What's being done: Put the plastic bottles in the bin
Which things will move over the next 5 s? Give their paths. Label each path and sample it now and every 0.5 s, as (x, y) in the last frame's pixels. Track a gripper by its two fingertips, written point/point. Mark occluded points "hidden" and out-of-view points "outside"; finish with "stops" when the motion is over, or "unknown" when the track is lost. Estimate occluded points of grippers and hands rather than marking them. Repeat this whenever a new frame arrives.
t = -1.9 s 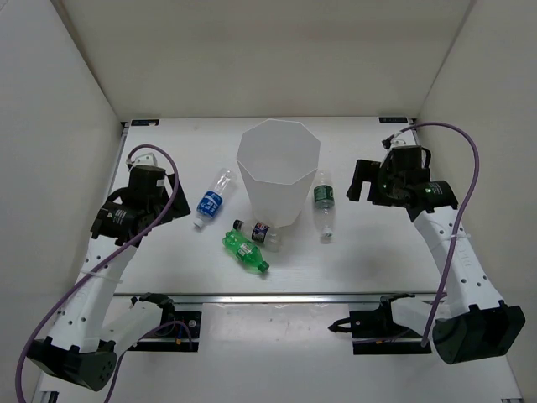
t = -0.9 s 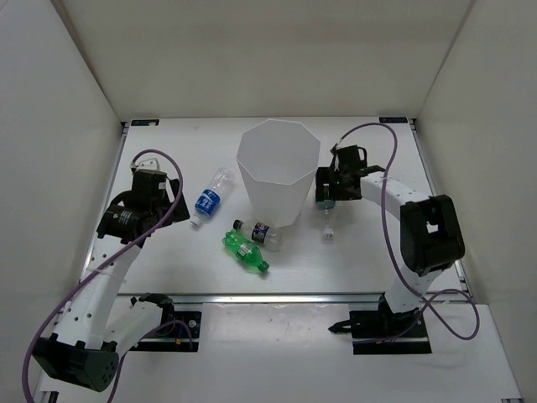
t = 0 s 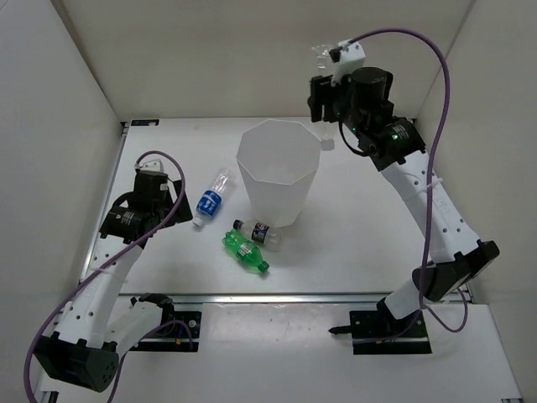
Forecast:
clear bottle with green label: (326, 96) (291, 146) (269, 176) (275, 173) (275, 173) (275, 173) (276, 175) stops
clear bottle with blue label: (213, 196) (214, 197) (214, 197) (209, 196) (203, 191) (205, 112) (251, 108) (268, 193) (265, 184) stops
robot's left gripper: (155, 219)/(185, 211) (159, 219)/(189, 213) (190, 203)/(217, 202) (206, 186)/(230, 188) (202, 186)/(217, 186) (190, 91)/(212, 90) (260, 86)/(287, 90) (256, 89)/(288, 94) (161, 183)/(190, 172) (148, 239)/(177, 226) (147, 243)/(176, 230)
robot's right gripper: (311, 100)/(332, 94) (258, 139)/(287, 122) (324, 128)/(359, 122) (369, 174)/(402, 180) (377, 182)/(409, 190) (380, 192)/(412, 202) (378, 195)/(410, 204) (367, 197)/(400, 203) (315, 227)/(343, 215) (261, 265)/(282, 242) (243, 260)/(259, 243)

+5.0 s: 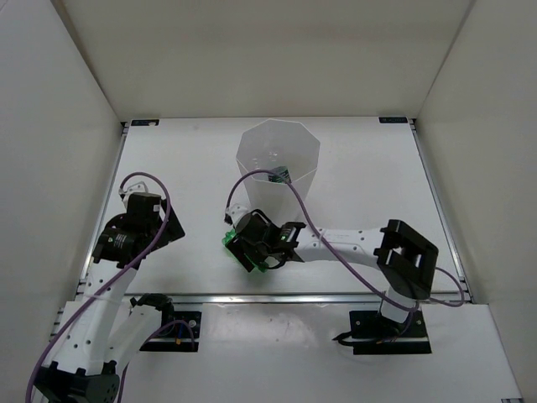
green plastic bottle: (245, 251) (234, 254) (239, 162) (283, 171) hidden hidden hidden hidden hidden hidden hidden
small clear bottle with black cap: hidden hidden (258, 233) (258, 233) (258, 233) (258, 233) (259, 234) (262, 238) (267, 252) (268, 249) hidden
robot's left gripper: (147, 243)/(176, 230) (147, 245)/(176, 232) (152, 245)/(181, 232) (170, 238)/(196, 226) (203, 236)/(227, 223) (222, 237)/(245, 223) (227, 233)/(249, 218) (235, 234)/(251, 222) (238, 242)/(254, 230) (233, 239)/(256, 235) (258, 233)/(277, 245)
robot's right gripper: (244, 259)/(260, 242) (236, 264)/(248, 249) (228, 194)/(243, 174) (264, 158)/(292, 142) (299, 140)/(333, 131) (390, 194)/(425, 205) (389, 205)/(423, 215) (392, 210)/(426, 222) (393, 217)/(427, 229) (396, 223)/(431, 236) (393, 225)/(427, 237)

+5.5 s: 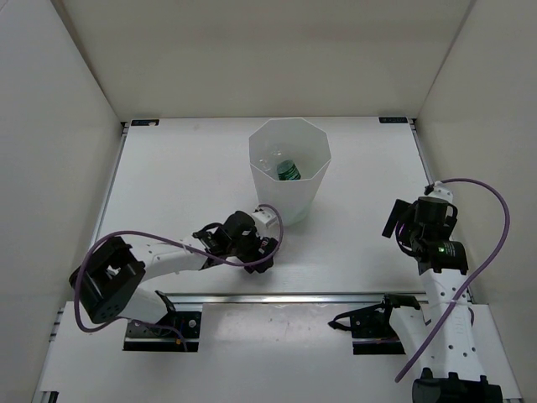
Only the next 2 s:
small clear bottle with black cap: hidden (218, 191) (236, 141) (301, 143) (289, 177)
robot's left gripper: (253, 248)/(272, 263) (246, 237)/(262, 247) (230, 133)/(253, 138) (288, 144)/(315, 154) (167, 147)/(199, 140)
robot's right gripper: (393, 228)/(428, 240) (391, 228)/(425, 240) (389, 225)/(423, 237) (388, 219)/(422, 231) (390, 215)/(423, 227)

